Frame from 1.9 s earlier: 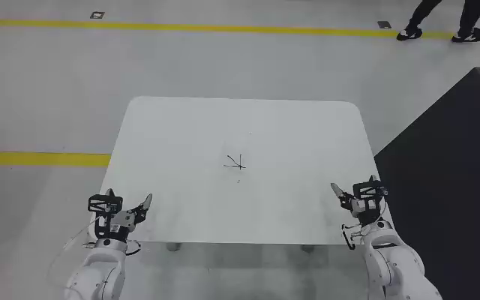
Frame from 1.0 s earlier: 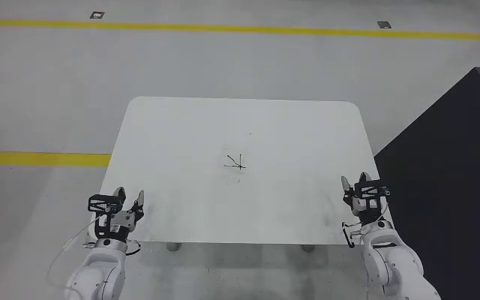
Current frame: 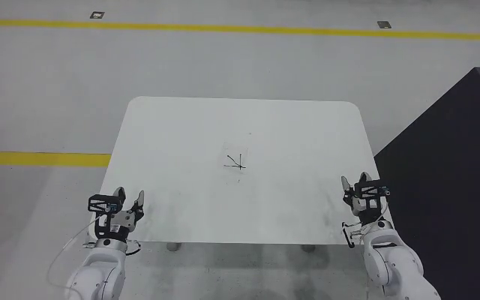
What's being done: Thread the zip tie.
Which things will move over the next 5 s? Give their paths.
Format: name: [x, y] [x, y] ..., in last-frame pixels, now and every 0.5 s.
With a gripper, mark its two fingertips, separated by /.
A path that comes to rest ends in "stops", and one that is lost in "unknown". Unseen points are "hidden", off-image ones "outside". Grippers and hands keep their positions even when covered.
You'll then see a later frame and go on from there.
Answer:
robot's left gripper: [122, 189]/[145, 191] [108, 191]/[156, 197] stops
robot's right gripper: [341, 177]/[364, 174] [307, 178]/[347, 158] [312, 171]/[350, 151] [301, 137]/[333, 128] [281, 125]/[312, 113] [281, 125]/[312, 113] [280, 126]/[310, 114] [235, 137]/[260, 122] [222, 141]/[249, 130] [220, 157]/[247, 146] [225, 165]/[245, 158]

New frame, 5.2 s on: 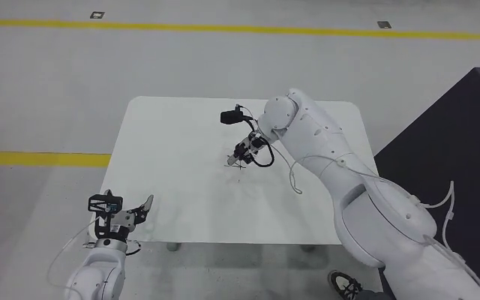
robot's right gripper: [228, 164]/[243, 159] [221, 168]/[252, 160] [236, 163]/[269, 169] [239, 153]/[257, 156] [232, 151]/[264, 156] [233, 176]/[270, 171] [232, 160]/[268, 162] [237, 160]/[265, 163] [236, 159]/[253, 160] [239, 163]/[253, 164] [239, 164]/[248, 165]

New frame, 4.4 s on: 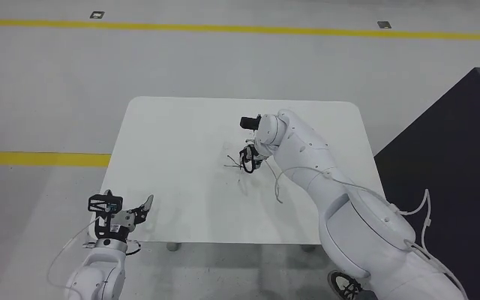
straight black zip tie: [235, 167] [231, 165] [227, 164] stops
curved black zip tie: [235, 161] [231, 159] [227, 156] [224, 154] hidden [224, 154] stops
clear plastic holder: [235, 158] [231, 158] [227, 158] stops
robot's right gripper: [239, 163]/[253, 164] [239, 163]/[253, 164] [239, 157]/[239, 157] [228, 153]/[243, 153] [201, 161]/[233, 148] [210, 170]/[231, 160] [208, 166]/[232, 149] [208, 172]/[225, 138] [221, 184]/[230, 149] [221, 177]/[223, 162] [223, 173]/[223, 173]

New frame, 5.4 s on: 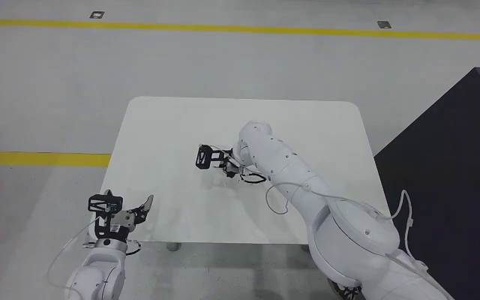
straight black zip tie: [224, 166] [221, 165] [220, 165] [217, 166] [239, 178] [256, 183] stops
curved black zip tie: [224, 154] [221, 154] [220, 154] [217, 154] [238, 165] [255, 170] [259, 174] stops
clear plastic holder: [224, 158] [221, 158] [221, 158] [217, 158] [237, 167] [254, 172] [259, 177] stops
robot's right gripper: [225, 172]/[225, 171] [221, 171]/[221, 170] [221, 170]/[221, 170] [218, 171]/[218, 170] [235, 180]/[235, 180] [252, 186]/[252, 186] [256, 189]/[256, 188] [257, 190]/[257, 190] [256, 193]/[257, 188] [252, 190]/[252, 182] [253, 205]/[255, 164]

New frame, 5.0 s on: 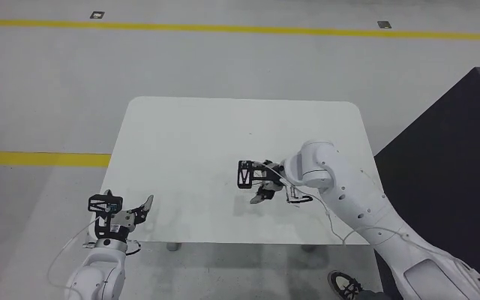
straight black zip tie: [258, 183] [258, 183] [258, 183] [258, 183] [258, 183] [258, 183] [258, 183] [257, 183] [253, 184] [249, 184] [243, 184]
robot's right gripper: [253, 205]/[255, 164] [263, 196]/[260, 165] [263, 199]/[262, 162] [260, 188]/[261, 175] [260, 187]/[261, 178] [257, 188]/[258, 179] [253, 190]/[254, 182] [253, 186]/[253, 184] [248, 183]/[248, 183] [245, 186]/[245, 185] [235, 188]/[235, 187]

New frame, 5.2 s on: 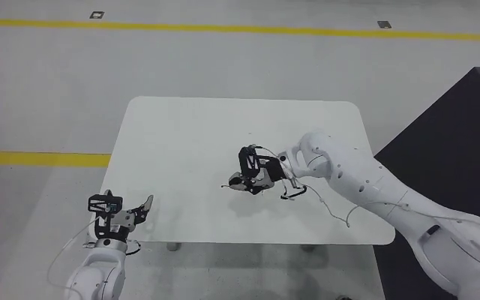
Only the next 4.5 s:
straight black zip tie: [238, 186] [241, 198] [250, 195] [248, 195] [239, 210] [235, 233] [267, 211] [282, 204] [282, 183] [251, 225]
robot's right gripper: [230, 188]/[230, 188] [233, 201]/[233, 200] [231, 197]/[231, 197] [250, 198]/[250, 198] [224, 237]/[223, 237] [228, 242]/[228, 242] [253, 221]/[253, 221] [265, 214]/[265, 214] [260, 195]/[261, 195] [223, 249]/[223, 250]

